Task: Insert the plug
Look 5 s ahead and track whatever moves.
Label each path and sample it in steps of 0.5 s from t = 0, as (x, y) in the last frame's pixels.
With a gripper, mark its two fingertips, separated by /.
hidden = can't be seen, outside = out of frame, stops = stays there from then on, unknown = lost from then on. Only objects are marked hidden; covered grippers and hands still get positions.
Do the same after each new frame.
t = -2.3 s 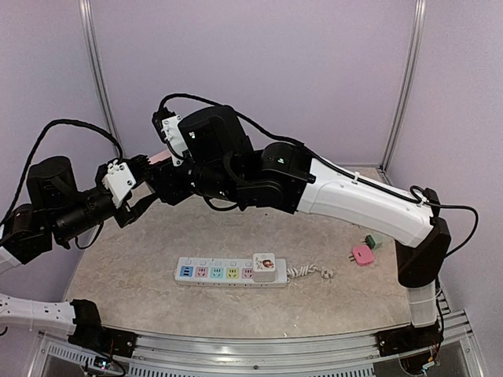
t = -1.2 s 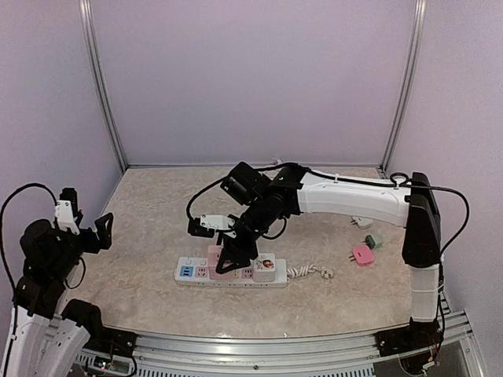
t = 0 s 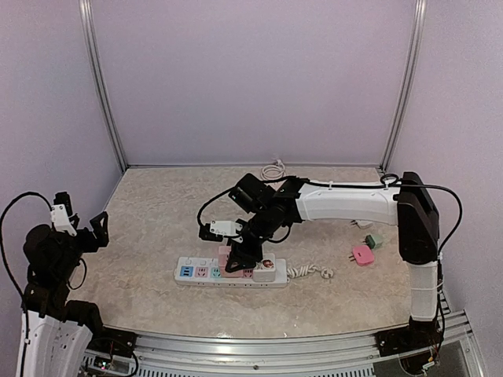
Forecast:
robot's right gripper: (228, 270)/(228, 253) (227, 273)/(227, 256) (228, 274)/(229, 256) (231, 275)/(232, 258) (235, 275)/(236, 258) (236, 276)/(237, 259) (237, 276)/(238, 259) (229, 265)/(234, 234) (227, 244)/(229, 242) (240, 258)/(240, 258) (261, 212)/(292, 196)

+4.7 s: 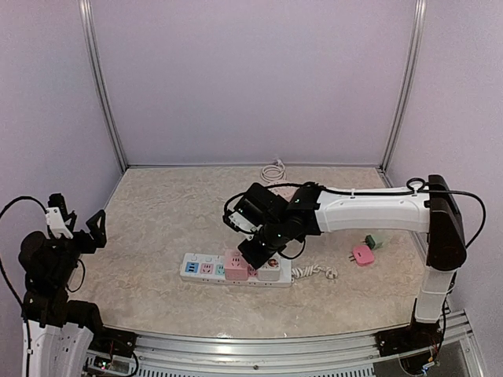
flat bright pink plug: (362, 254) (362, 254) (362, 254) (362, 254) (362, 254) (362, 254) (359, 252) (355, 250) (338, 229) (248, 152) (196, 136)
robot's left gripper: (74, 214)/(102, 212) (74, 214)/(102, 211) (74, 214)/(102, 211) (75, 213)/(103, 212) (76, 213)/(104, 212) (76, 214)/(104, 212) (76, 214)/(104, 212) (76, 214)/(104, 212) (77, 214)/(105, 212) (88, 188)/(111, 199) (161, 148)/(179, 177)
robot's right gripper: (246, 257)/(247, 256) (323, 191)/(355, 188) (361, 233)/(385, 236) (359, 247)/(384, 253) (362, 230)/(384, 248) (361, 237)/(379, 257) (354, 242)/(371, 259) (353, 242)/(366, 254) (336, 228)/(352, 237) (253, 147)/(276, 154) (186, 116)/(213, 121)

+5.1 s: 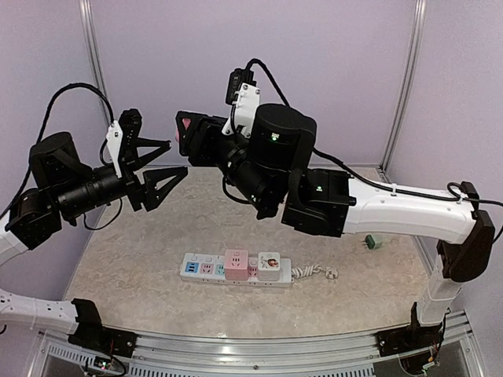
flat bright pink plug: (189, 135) (194, 141) (185, 142) (166, 156) (174, 167) (195, 180) (209, 198) (228, 218) (225, 224) (231, 241) (234, 243)
robot's left gripper: (168, 145)/(186, 170) (183, 141)/(189, 148) (173, 146)/(175, 149) (153, 160)/(151, 166) (153, 170)/(151, 175) (144, 173)/(153, 209) (132, 193)/(143, 225) (153, 212)/(159, 245) (209, 232)/(211, 255) (216, 236)/(213, 259) (220, 243)/(219, 261)
robot's right gripper: (181, 116)/(209, 121) (179, 128)/(207, 131) (176, 147)/(219, 132) (180, 159)/(196, 122) (167, 180)/(168, 175) (192, 186)/(195, 181) (214, 209)/(216, 204) (232, 227)/(233, 223) (231, 232)/(232, 228) (237, 248)/(237, 244) (238, 250)/(238, 246)

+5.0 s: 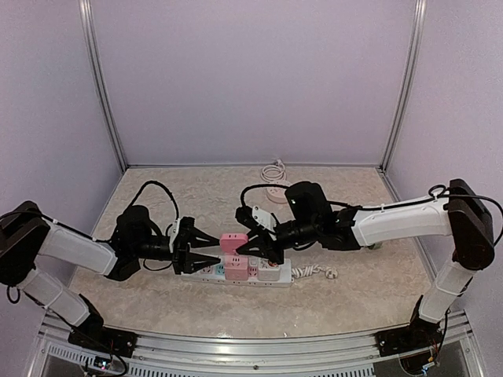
flat bright pink plug: (234, 243) (231, 244) (231, 246) (233, 246) (233, 248) (234, 248) (235, 248) (235, 251) (236, 257) stops
robot's left gripper: (220, 243)/(219, 260) (224, 247)/(224, 254) (226, 250)/(226, 254) (226, 249)/(226, 254) (227, 251)/(227, 255) (228, 252)/(228, 256) (229, 251)/(229, 255) (229, 254)/(229, 258) (231, 260)/(230, 265) stops
robot's right gripper: (238, 251)/(238, 247) (235, 253)/(235, 249) (235, 255)/(236, 251) (236, 254)/(236, 251) (236, 256)/(236, 252) (237, 257)/(238, 253) (238, 256)/(239, 252) (236, 262)/(238, 254) (238, 269)/(241, 254) (241, 263)/(242, 258) (241, 264)/(241, 260)

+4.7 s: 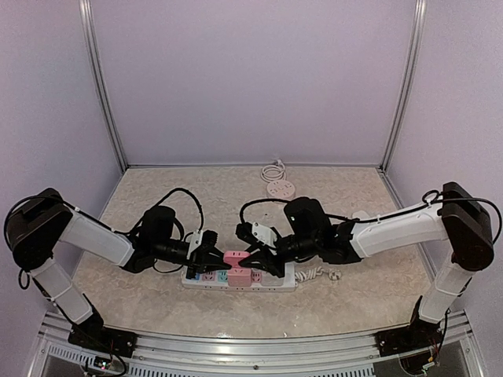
mint green plug: hidden hidden hidden (373, 241) (373, 241) (375, 242) (377, 241) (331, 191) (241, 154) (161, 164) (181, 203)
robot's left gripper: (231, 262)/(230, 266) (233, 254)/(230, 274) (219, 247)/(217, 284) (184, 230)/(199, 262) (116, 197)/(145, 210) (109, 190)/(137, 209) (117, 193)/(144, 217) (122, 196)/(146, 219) (135, 178)/(157, 209) (139, 173)/(161, 203) (139, 186)/(149, 229)
robot's right gripper: (241, 263)/(242, 259) (242, 268)/(243, 258) (248, 265)/(256, 233) (310, 176)/(341, 179) (362, 221)/(386, 233) (370, 233)/(389, 246) (372, 239)/(384, 249) (349, 207)/(360, 212) (182, 163)/(196, 157) (146, 173)/(160, 162) (179, 216)/(186, 195)

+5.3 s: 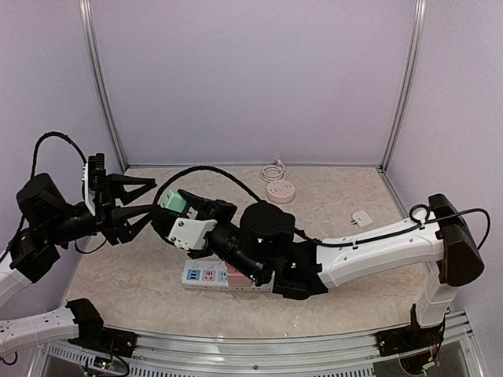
mint green plug: (174, 203) (172, 201) (170, 200) (186, 237) (201, 267) (203, 264) (209, 263) stops
robot's left gripper: (155, 182)/(160, 206) (163, 190)/(167, 202) (166, 197)/(168, 204) (183, 233)/(185, 241) (202, 257)/(201, 264) (203, 259)/(201, 266) (209, 258)/(207, 265) stops
robot's right gripper: (172, 211)/(180, 194) (170, 209)/(178, 193) (168, 208)/(175, 191) (222, 209)/(251, 172) (282, 232)/(308, 208) (280, 230)/(305, 206) (279, 231)/(304, 207) (269, 234)/(295, 225) (264, 259)/(292, 258) (260, 265)/(281, 264) (274, 256)/(294, 256)

